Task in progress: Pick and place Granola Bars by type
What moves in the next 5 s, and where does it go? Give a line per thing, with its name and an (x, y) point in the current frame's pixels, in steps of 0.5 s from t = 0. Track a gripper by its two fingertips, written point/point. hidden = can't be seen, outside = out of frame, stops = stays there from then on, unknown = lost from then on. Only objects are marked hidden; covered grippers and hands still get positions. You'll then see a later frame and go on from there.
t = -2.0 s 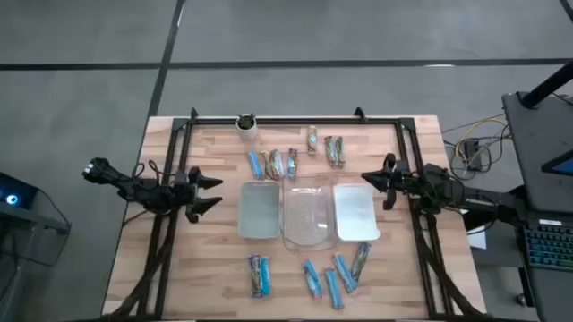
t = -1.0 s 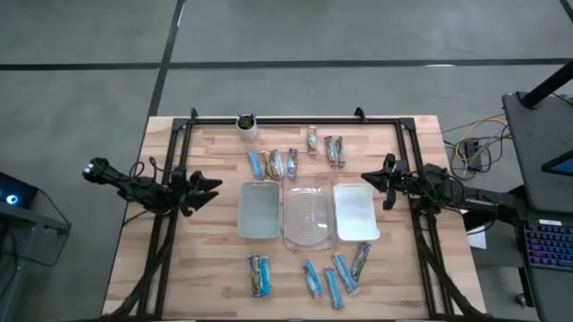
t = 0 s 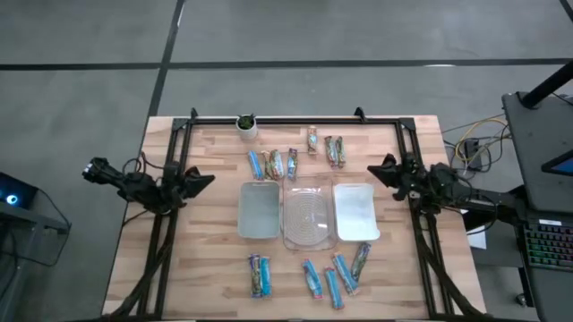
robot's left gripper: (217, 179)/(217, 179) (199, 157)/(199, 157) (205, 153)/(205, 153) (213, 154)/(213, 154) (217, 154)/(217, 154) (235, 147)/(235, 147) (251, 123)/(251, 123) (253, 123)/(253, 123) (263, 126)/(263, 126) (262, 134)/(262, 134) (243, 130)/(243, 130)
robot's right gripper: (368, 167)/(368, 167) (386, 147)/(386, 147) (383, 136)/(383, 136) (360, 133)/(360, 133) (345, 137)/(345, 137) (340, 131)/(340, 131) (341, 118)/(341, 118) (340, 117)/(340, 117) (335, 117)/(335, 117) (330, 120)/(330, 120) (328, 119)/(333, 117)

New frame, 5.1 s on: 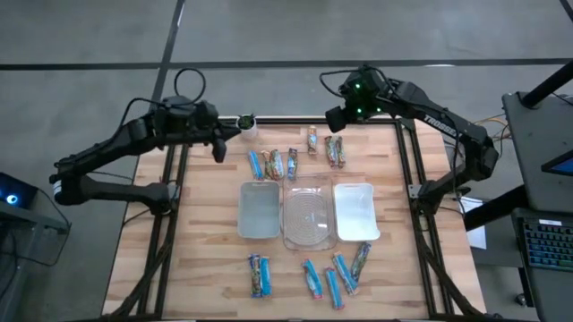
orange and blue granola bar: (340, 151) (340, 151) (340, 151) (340, 151) (340, 151) (341, 151) (341, 151) (343, 152) (344, 152) (346, 151) (353, 148)
robot's right gripper: (328, 119)/(335, 116) (344, 121)/(357, 120) (342, 126)/(353, 124) (338, 137)/(349, 133) (334, 142)/(344, 138) (335, 145)/(346, 142) (335, 149)/(345, 146) (337, 153)/(347, 150) (341, 153)/(345, 152) (342, 151)/(344, 151) (349, 143)/(351, 143)

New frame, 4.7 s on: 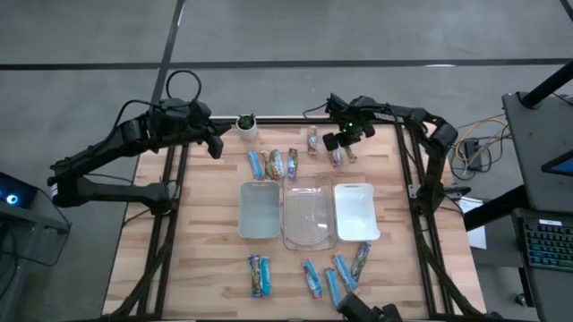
orange and blue granola bar: (346, 148) (357, 148) (369, 165) (364, 176) (359, 187) (355, 196) (356, 199) stops
robot's right gripper: (342, 147)/(344, 146) (352, 145)/(354, 144) (361, 164)/(362, 163) (357, 185)/(357, 183) (351, 194)/(351, 192) (349, 202)/(348, 200) (348, 205)/(348, 202) (352, 206)/(351, 204) (348, 201)/(348, 200) stops

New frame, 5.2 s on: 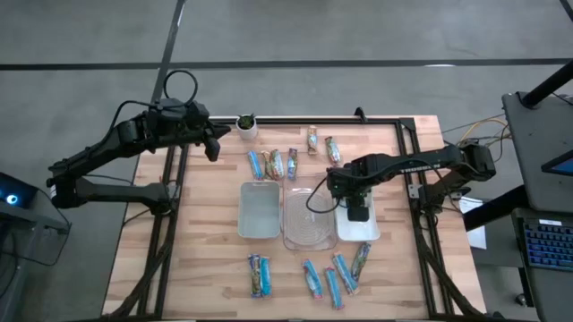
robot's left gripper: (230, 128)/(230, 128) (230, 128)/(230, 128) (231, 129)/(231, 129) (233, 136)/(233, 136) (234, 141)/(234, 141) stops
robot's right gripper: (348, 203)/(348, 198) (338, 183)/(338, 183) (331, 189)/(331, 189) (342, 229)/(342, 229) (359, 249)/(359, 249) (366, 259)/(366, 259) (360, 276)/(357, 272) (368, 280)/(359, 270) (367, 277)/(359, 268) (366, 270)/(358, 262) (366, 268)/(359, 260)

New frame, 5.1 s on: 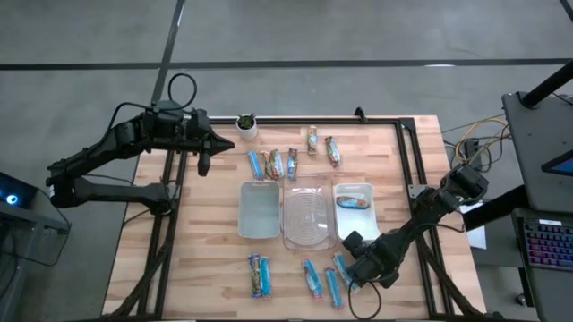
dark green and blue granola bar: (360, 261) (360, 261) (360, 261) hidden hidden (315, 193) (313, 188) (312, 187) (308, 202) (304, 211) (304, 211)
robot's right gripper: (366, 268)/(359, 260) (362, 268)/(359, 265) (359, 271)/(358, 270) (355, 277)/(354, 275) (328, 251)/(327, 248) (310, 205)/(310, 203) (309, 188)/(310, 186) (310, 191)/(311, 189) (309, 196)/(311, 192) (307, 200)/(307, 199) (295, 192)/(295, 192)

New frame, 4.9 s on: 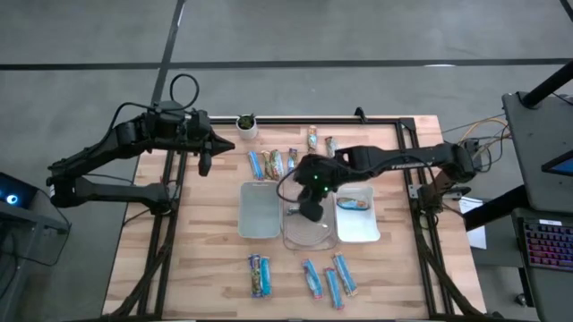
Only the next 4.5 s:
robot's left gripper: (235, 146)/(235, 146) (236, 147)/(236, 147) (237, 147)/(237, 147) (243, 140)/(243, 140) stops
robot's right gripper: (298, 198)/(298, 198) (289, 166)/(289, 166) (288, 162)/(288, 162) (288, 163)/(288, 163) (291, 126)/(291, 126) (328, 117)/(329, 117) (331, 125)/(342, 122) (324, 139)/(340, 133) (324, 146)/(338, 140) (327, 150)/(339, 144)

